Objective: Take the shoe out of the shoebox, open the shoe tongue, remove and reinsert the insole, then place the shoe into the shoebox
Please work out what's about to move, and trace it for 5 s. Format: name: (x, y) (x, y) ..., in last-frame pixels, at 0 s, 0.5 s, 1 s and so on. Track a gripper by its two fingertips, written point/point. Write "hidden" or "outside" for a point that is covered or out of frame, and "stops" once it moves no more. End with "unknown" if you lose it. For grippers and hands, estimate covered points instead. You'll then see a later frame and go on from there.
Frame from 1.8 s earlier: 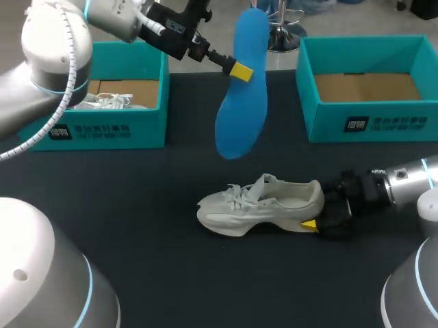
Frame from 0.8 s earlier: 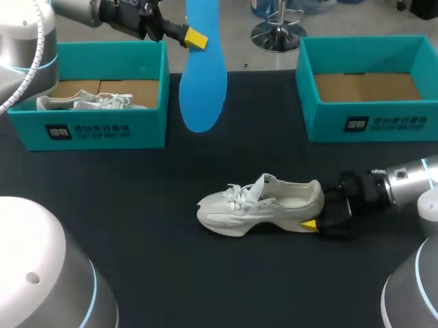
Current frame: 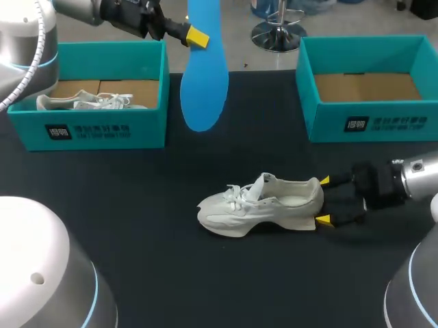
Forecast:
robot's right gripper: (318, 220)/(318, 190) (336, 207)/(336, 174) (341, 200)/(337, 166) (344, 200)/(339, 167) (348, 200)/(344, 167) (353, 200)/(350, 167) (340, 195)/(339, 163) (312, 184)/(314, 155) (298, 187)/(299, 160) (293, 199)/(292, 173) (293, 194)/(293, 186)

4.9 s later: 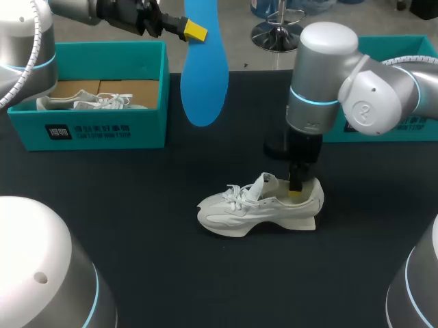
white sneaker: (261, 207) (266, 193) (270, 181) (274, 174) (275, 161) (280, 157) (285, 152) (284, 153) (279, 162) (275, 180) (270, 201)
robot's right gripper: (293, 196)/(293, 184) (294, 187)/(294, 186) (303, 157)/(302, 156) (306, 154)/(305, 153) (310, 151)/(310, 150) (324, 166)/(325, 165) (314, 165)/(316, 165) (307, 168)/(308, 168) (300, 180)/(301, 180) (294, 203)/(296, 203) (287, 216)/(291, 217)

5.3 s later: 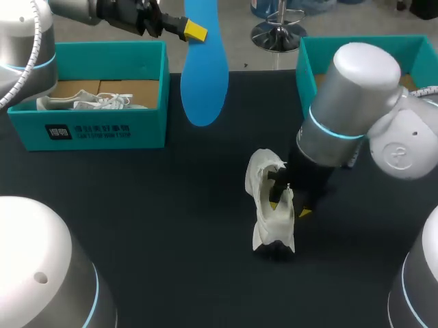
blue and black insole: (204, 51) (204, 51) (204, 51) (204, 51) (204, 51) (204, 51) (204, 51) (204, 51) (204, 51) (197, 53) (181, 57)
robot's left gripper: (204, 38)/(204, 37) (204, 38)/(204, 37) (204, 38)/(204, 37) (204, 38)/(204, 37) (204, 38)/(204, 37) (204, 38)/(204, 37) (204, 38)/(204, 37) (204, 38)/(204, 37) (204, 38)/(204, 37) (204, 38)/(204, 37) (182, 41)/(182, 41)
robot's right gripper: (275, 209)/(297, 214) (269, 161)/(300, 172) (269, 114)/(291, 134) (257, 101)/(269, 125) (255, 107)/(270, 133) (262, 88)/(263, 124) (265, 79)/(254, 120) (265, 85)/(259, 127) stops

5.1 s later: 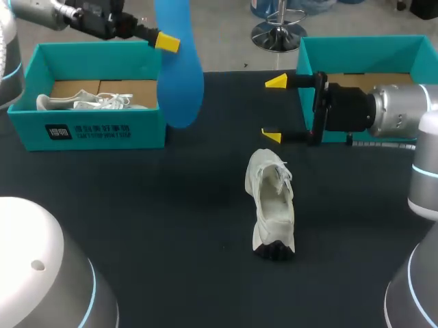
blue and black insole: (178, 57) (179, 81) (179, 86) (191, 97) (205, 108) (218, 119) (227, 123) (235, 125) (243, 127) (240, 126) (236, 125)
robot's left gripper: (177, 49)/(176, 49) (179, 82)/(179, 84) (179, 86)/(179, 88) (187, 69)/(187, 72) (194, 86)/(193, 89) (215, 121)/(214, 123) (230, 116)/(229, 118) (234, 131)/(233, 133) (244, 134)/(243, 136) (242, 132)/(241, 134) (233, 130)/(233, 133)
robot's right gripper: (265, 87)/(262, 128) (265, 87)/(262, 128) (265, 87)/(262, 128) (265, 87)/(261, 128) (265, 87)/(262, 128) (265, 87)/(262, 129) (265, 87)/(262, 129) (265, 87)/(262, 129) (264, 97)/(262, 119) (263, 108)/(263, 109) (262, 108)/(262, 110)

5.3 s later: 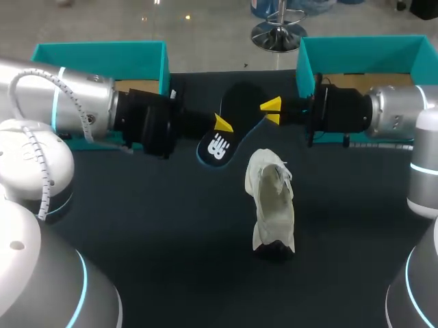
blue and black insole: (233, 124) (237, 125) (239, 127) (239, 136) (232, 154) (231, 158) stops
robot's left gripper: (230, 130)/(229, 133) (237, 131)/(236, 134) (223, 99)/(216, 126) (200, 63)/(181, 98) (195, 68)/(164, 91) (200, 66)/(161, 81) (228, 67)/(185, 78) (232, 62)/(188, 74) (195, 70)/(158, 93) (162, 92)/(138, 126) (158, 95)/(146, 133)
robot's right gripper: (260, 109)/(260, 110) (261, 109)/(261, 110) (263, 108)/(263, 109) (261, 115)/(261, 116) (253, 131)/(253, 132) stops

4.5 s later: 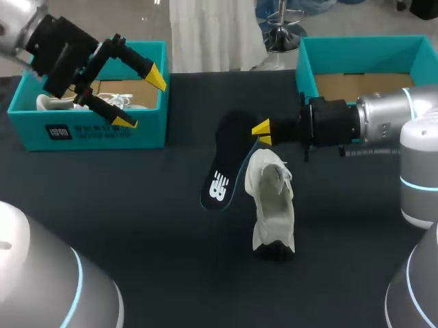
blue and black insole: (231, 159) (231, 159) (231, 159) (231, 159) (231, 159) (230, 157) (227, 156) (219, 159) (209, 166) (203, 169) (202, 169)
robot's left gripper: (162, 90)/(137, 123) (158, 95)/(146, 133) (168, 113)/(163, 148) (203, 124)/(202, 158) (224, 126)/(221, 160) (230, 140)/(229, 150) (229, 143)/(228, 146) (221, 144)/(221, 147) (212, 154)/(211, 157) (206, 159)/(206, 161) (206, 159)/(205, 162)
robot's right gripper: (252, 134)/(252, 134) (252, 134)/(252, 134) (252, 133)/(252, 134) (252, 133)/(252, 134) (252, 134)/(252, 134) (252, 134)/(252, 134) (252, 133)/(252, 134) (260, 118)/(264, 137) (288, 106)/(307, 139) (309, 108)/(341, 137) (324, 121)/(366, 137)

